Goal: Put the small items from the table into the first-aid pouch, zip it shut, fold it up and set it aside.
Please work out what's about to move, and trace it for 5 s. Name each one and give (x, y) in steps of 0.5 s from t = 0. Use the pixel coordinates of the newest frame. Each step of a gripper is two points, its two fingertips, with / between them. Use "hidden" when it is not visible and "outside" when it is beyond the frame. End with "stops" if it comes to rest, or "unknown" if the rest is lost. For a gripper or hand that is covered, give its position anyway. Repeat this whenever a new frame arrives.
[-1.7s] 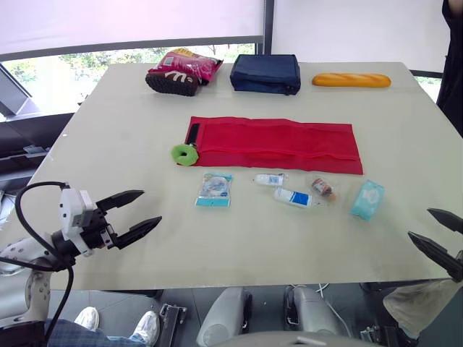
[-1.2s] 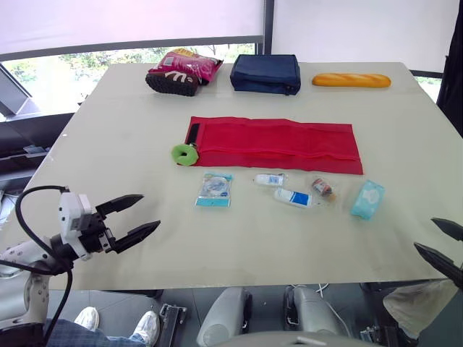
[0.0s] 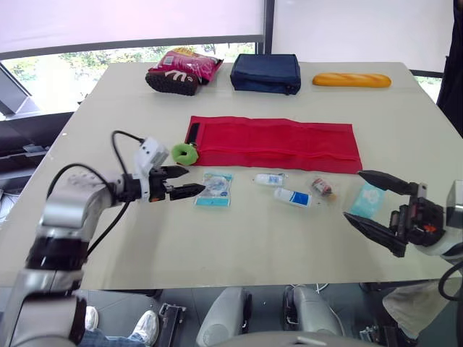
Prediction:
clear and teal flat packet: (215, 189) (215, 189) (213, 189) (221, 170) (256, 136) (274, 139) (279, 143) (301, 158) (327, 176) stops
left gripper: (189, 171)/(205, 187) (204, 167)/(212, 187) (212, 170)/(216, 185) (222, 159)/(224, 164) (252, 128)/(252, 131) (267, 131)/(268, 134) (270, 133)/(271, 137) (232, 131)/(240, 144) (184, 128)/(200, 152) (197, 126)/(205, 158) (196, 145)/(206, 172)
right gripper: (357, 172)/(343, 213) (341, 169)/(326, 213) (330, 167)/(313, 212) (326, 162)/(305, 198) (308, 141)/(283, 157) (287, 135)/(263, 139) (276, 136)/(268, 139) (295, 152)/(291, 154) (322, 172)/(318, 173) stops

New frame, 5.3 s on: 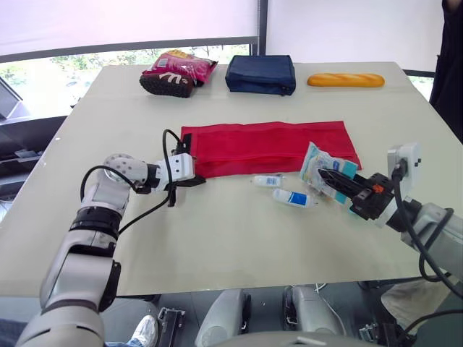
red first-aid pouch: (266, 149) (272, 147) (273, 147) (274, 148) (279, 156) (282, 163) (284, 161) (275, 157) (272, 154) stops
clear and teal flat packet: (328, 172) (326, 172) (324, 171) (324, 172) (294, 184) (264, 195) (262, 188) (259, 175) (258, 174) (257, 175) (254, 176)
left gripper: (195, 158)/(206, 181) (206, 154)/(212, 167) (214, 151)/(218, 160) (217, 155)/(219, 158) (230, 167)/(232, 171) (239, 181)/(241, 185) (241, 178)/(244, 181) (243, 175)/(245, 178) (244, 172)/(246, 175) stops
right gripper: (321, 168)/(318, 170) (320, 168)/(316, 170) (318, 166)/(314, 168) (317, 168)/(314, 169) (290, 178)/(286, 179) (260, 189)/(258, 190) (261, 181)/(258, 183) (252, 167)/(249, 170) (250, 165)/(247, 168) (250, 167)/(247, 169) (247, 168)/(244, 170)

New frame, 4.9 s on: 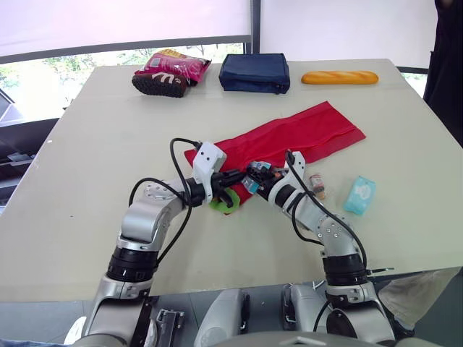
red first-aid pouch: (273, 153) (273, 151) (273, 150) (272, 151) (272, 152) (272, 153) (271, 153) (270, 152) (261, 151) (254, 156) (247, 164)
clear and teal flat packet: (255, 176) (250, 175) (245, 173) (242, 172) (240, 172) (237, 173) (234, 173) (231, 172) (222, 167) (210, 170) (195, 179)
large white roll with blue label: hidden hidden hidden (286, 185) (285, 186) hidden hidden hidden hidden hidden (280, 193)
left gripper: (244, 171)/(246, 174) (244, 169)/(246, 172) (242, 166)/(244, 169) (237, 163)/(240, 165) (235, 163)/(237, 165) (232, 165)/(235, 167) (232, 167)/(234, 169) (233, 168)/(235, 170) (231, 169)/(233, 172) (220, 176)/(222, 180) (203, 189)/(206, 192)
right gripper: (248, 168)/(245, 170) (245, 169)/(242, 171) (239, 170)/(236, 172) (234, 171)/(231, 173) (240, 173)/(237, 175) (248, 169)/(244, 171) (245, 166)/(241, 169) (239, 173)/(236, 176) (227, 165)/(225, 169) (241, 164)/(239, 167) (272, 168)/(268, 170)

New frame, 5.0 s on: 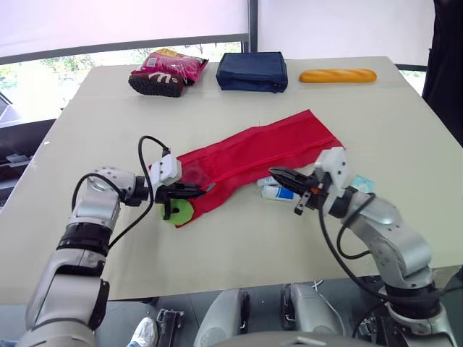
red first-aid pouch: (247, 164) (240, 163) (241, 161) (245, 160) (245, 159) (243, 159) (240, 159) (238, 159) stops
clear and teal flat packet: (195, 179) (184, 170) (184, 166) (187, 165) hidden hidden hidden hidden hidden hidden hidden
left gripper: (203, 189)/(206, 192) (186, 167)/(190, 186) (215, 150)/(222, 175) (241, 146)/(251, 168) (242, 148)/(251, 164) (241, 150)/(247, 160) (239, 152)/(243, 157) (236, 153)/(239, 156) stops
right gripper: (272, 168)/(268, 170) (336, 169)/(319, 188) (364, 166)/(341, 194) (367, 163)/(342, 191) (370, 164)/(344, 192) (373, 167)/(348, 195) (383, 173)/(358, 204) (401, 182)/(377, 219) (396, 184)/(377, 222) (316, 179)/(307, 209) (300, 182)/(293, 201)

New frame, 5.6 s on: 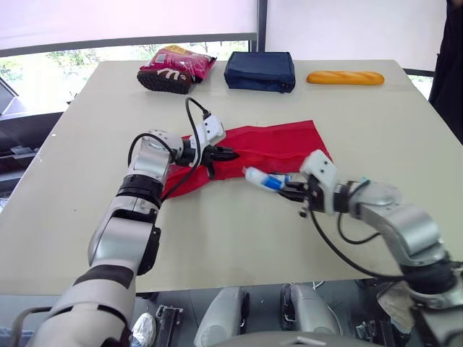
red first-aid pouch: (236, 158) (240, 160) (247, 163) (249, 162) (247, 162) (245, 160) (234, 156) stops
large white roll with blue label: (265, 180) (261, 167) (241, 165) hidden hidden (234, 155) (225, 149) (221, 147) (223, 147) stops
left gripper: (237, 152)/(239, 155) (241, 154)/(243, 157) (246, 154)/(248, 158) (248, 153)/(251, 156) (245, 153)/(248, 157) (242, 153)/(245, 157) (231, 147)/(234, 150) (227, 145)/(230, 149) (229, 146)/(232, 149) stops
right gripper: (281, 185)/(277, 190) (271, 172)/(268, 176) (246, 163)/(243, 168) (245, 153)/(242, 161) (254, 153)/(242, 169) (277, 156)/(258, 183) (372, 177)/(353, 209) (382, 185)/(363, 220) (311, 170)/(301, 200) (297, 176)/(291, 194) (287, 174)/(283, 178)

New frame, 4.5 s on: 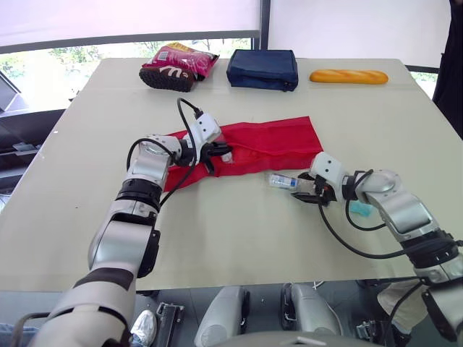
red first-aid pouch: (233, 153) (234, 153) (238, 152) (241, 153) (244, 157) (252, 155) stops
large white roll with blue label: (223, 147) (225, 146) (230, 146) (233, 148) (236, 151) (241, 153) stops
small white wrapped roll: (283, 181) (272, 173) (262, 175) (260, 158) (250, 150) (248, 144) stops
left gripper: (229, 146)/(232, 149) (232, 146)/(235, 149) (237, 147)/(239, 150) (240, 148)/(243, 151) (243, 151)/(246, 154) (249, 152)/(252, 156) stops
right gripper: (297, 176)/(291, 194) (287, 174)/(283, 178) (276, 178)/(272, 181) (268, 163)/(265, 166) (255, 154)/(252, 157) (253, 149)/(250, 154) (275, 155)/(264, 168) (319, 164)/(304, 182) (362, 177)/(340, 199) (388, 188)/(363, 210) (347, 189)/(336, 198)

